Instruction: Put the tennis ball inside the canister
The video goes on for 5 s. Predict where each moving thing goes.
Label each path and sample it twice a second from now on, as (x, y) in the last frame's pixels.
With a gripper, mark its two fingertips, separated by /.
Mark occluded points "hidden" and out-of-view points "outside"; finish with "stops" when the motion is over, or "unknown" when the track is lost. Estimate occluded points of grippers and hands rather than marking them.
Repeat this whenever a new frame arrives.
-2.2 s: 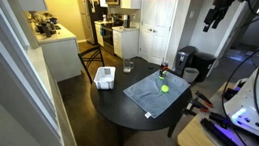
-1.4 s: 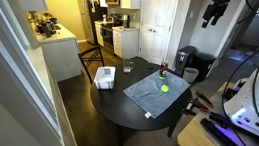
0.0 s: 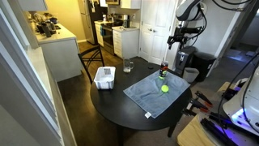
gripper: (180, 49)/(170, 49) (179, 55)/(169, 56) (178, 55)/(169, 55) (177, 56)/(168, 56) (168, 68)/(158, 68) (164, 75)/(155, 76) (165, 79)/(157, 81) (164, 80)/(156, 83) (163, 80)/(156, 84) (161, 80)/(153, 83) (160, 85)/(152, 89)

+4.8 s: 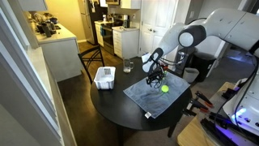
yellow-green tennis ball: (165, 88) (165, 88) (165, 88) (165, 88) (165, 88) (165, 89) (165, 89) (164, 89) (164, 88) (164, 82) hidden
gripper: (159, 83)/(152, 86) (160, 86)/(153, 90) (160, 84)/(154, 90) (167, 85)/(161, 91) (172, 84)/(165, 90) (170, 86)/(164, 91) (169, 87)/(163, 92) (166, 86)/(161, 91) (165, 86)/(161, 90) (166, 80)/(161, 83) (167, 73)/(162, 76)

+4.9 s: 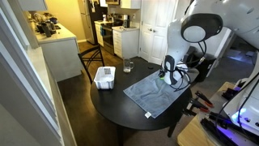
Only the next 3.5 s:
gripper: (167, 74)/(162, 78) (167, 66)/(162, 68) (168, 59)/(163, 61) (171, 57)/(165, 58) (170, 57)/(165, 58) (168, 58)/(162, 59) stops

